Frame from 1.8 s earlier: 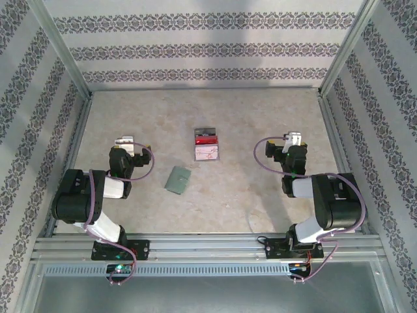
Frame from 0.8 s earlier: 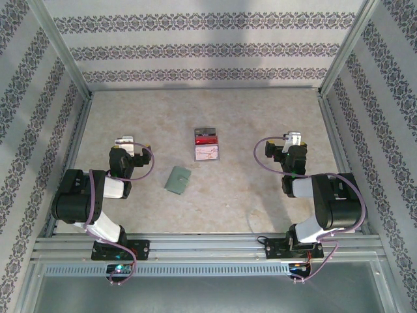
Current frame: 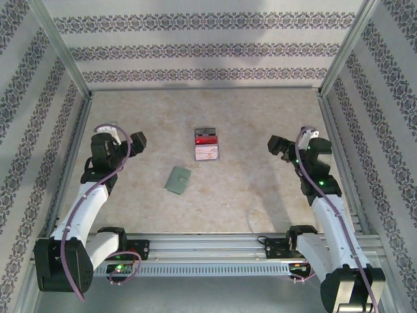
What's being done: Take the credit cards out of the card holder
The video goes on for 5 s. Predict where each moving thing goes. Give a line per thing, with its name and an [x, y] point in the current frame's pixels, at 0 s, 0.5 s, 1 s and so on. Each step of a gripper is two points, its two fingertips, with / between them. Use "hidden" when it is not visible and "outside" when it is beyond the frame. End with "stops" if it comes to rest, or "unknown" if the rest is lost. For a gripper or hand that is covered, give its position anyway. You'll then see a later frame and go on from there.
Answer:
green card holder: [178, 180] [178, 180] [178, 180] [178, 180] [180, 175] [184, 163] [192, 134] [199, 131] [203, 130] [204, 130] [211, 127]
robot's left gripper: [119, 141]/[140, 134] [146, 172]/[158, 166] [165, 179]/[174, 175] [168, 181]/[175, 180] [174, 181]/[175, 181] [175, 165]/[175, 165] [185, 136]/[185, 136] [193, 135]/[193, 134] [194, 134]/[194, 134] [191, 136]/[195, 134] [186, 124]/[193, 124]
robot's right gripper: [273, 137]/[293, 143] [254, 155]/[269, 164] [250, 156]/[265, 164] [250, 158]/[266, 166] [251, 159]/[266, 167] [247, 153]/[260, 161] [225, 138]/[234, 143] [210, 133]/[215, 136] [207, 137]/[210, 138] [210, 137]/[210, 137] [226, 130]/[226, 130]

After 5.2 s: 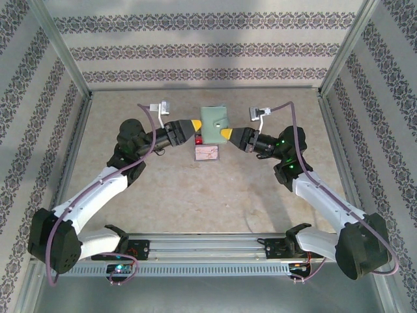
green card holder: [214, 125] [208, 127] [206, 134] [201, 147] [202, 151] [202, 151] [203, 151] [203, 151] [204, 152] [205, 158] [209, 170]
robot's left gripper: [196, 123]/[201, 123] [204, 122]/[205, 123] [202, 129]/[202, 129] [197, 141]/[198, 141] [199, 146]/[200, 145] [200, 146]/[201, 146] [201, 146]/[201, 145] [201, 146]/[202, 146] [201, 146]/[202, 146] [202, 154]/[203, 154] [206, 170]/[206, 170]
robot's right gripper: [222, 132]/[222, 132] [216, 135]/[216, 135] [226, 131]/[227, 134] [225, 144]/[232, 146] [208, 151]/[215, 153] [203, 153]/[210, 155] [204, 151]/[209, 152] [208, 151]/[209, 151] [214, 150]/[215, 150] [220, 159]/[220, 159] [222, 174]/[222, 174]

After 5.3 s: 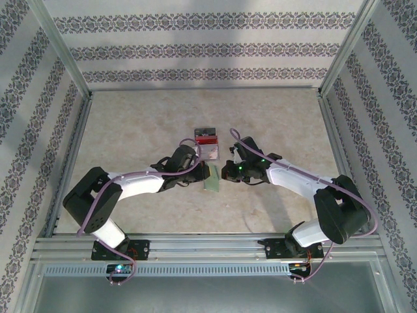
green card holder: [211, 177] [211, 181] [209, 181] [207, 180] [206, 179] [205, 179] [204, 178] [203, 177] [201, 177] stops
robot's left gripper: [208, 173]/[209, 173] [202, 176]/[208, 175] [192, 171]/[202, 170] [195, 177]/[206, 177] [195, 177]/[209, 176] [196, 177]/[211, 176] [193, 175]/[207, 175] [180, 175]/[195, 174] [170, 182]/[185, 181] [167, 176]/[183, 174] [187, 165]/[198, 164]
robot's right gripper: [223, 176]/[223, 176] [224, 179]/[224, 179] [221, 178]/[221, 178] [218, 174]/[218, 174] [215, 172]/[215, 172] [215, 173]/[215, 173] [216, 173]/[216, 173] [218, 171]/[218, 171] stops

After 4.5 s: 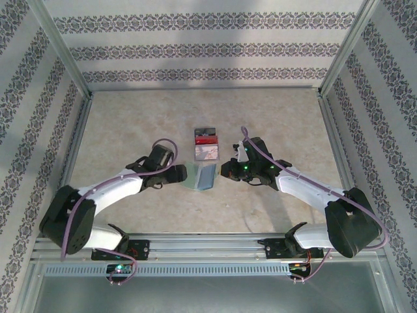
robot's left gripper: [167, 176]/[183, 174] [188, 165]/[199, 164] [198, 176]/[210, 176] [199, 177]/[212, 176] [198, 176]/[211, 177] [188, 171]/[202, 173] [180, 171]/[195, 172] [195, 175]/[208, 176] [197, 175]/[210, 176] stops

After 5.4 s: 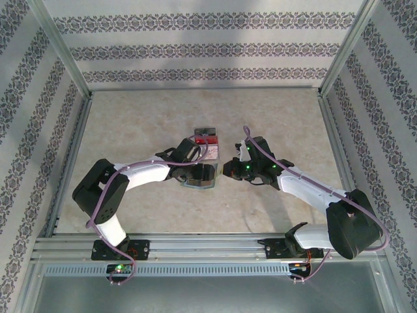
robot's left gripper: [198, 175]/[212, 176] [198, 176]/[213, 177] [192, 172]/[208, 175] [197, 174]/[210, 175] [197, 180]/[205, 181] [198, 180]/[204, 180] [192, 175]/[200, 175] [183, 180]/[190, 178] stops
robot's right gripper: [222, 171]/[222, 171] [222, 172]/[222, 172] [222, 171]/[222, 171] [227, 173]/[227, 173] [230, 169]/[236, 171] [214, 175]/[220, 177] [215, 175]/[221, 177] stops

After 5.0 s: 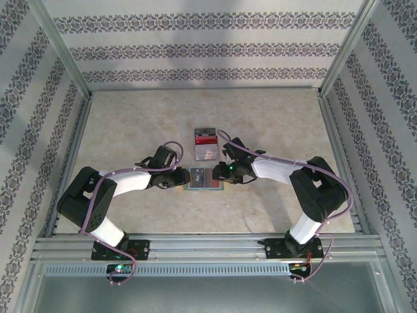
robot's left gripper: [184, 181]/[189, 179] [184, 181]/[189, 179] [184, 181]/[189, 179] [184, 181]/[189, 179] [184, 181]/[189, 179] [177, 176]/[185, 174] [172, 175]/[179, 173] [180, 181]/[187, 179] stops
robot's right gripper: [215, 178]/[222, 180] [213, 177]/[220, 179] [213, 178]/[221, 180] [212, 178]/[220, 180] [207, 175]/[214, 177] [196, 175]/[202, 177] [200, 169]/[207, 171] [214, 175]/[222, 177] [213, 178]/[221, 179] stops

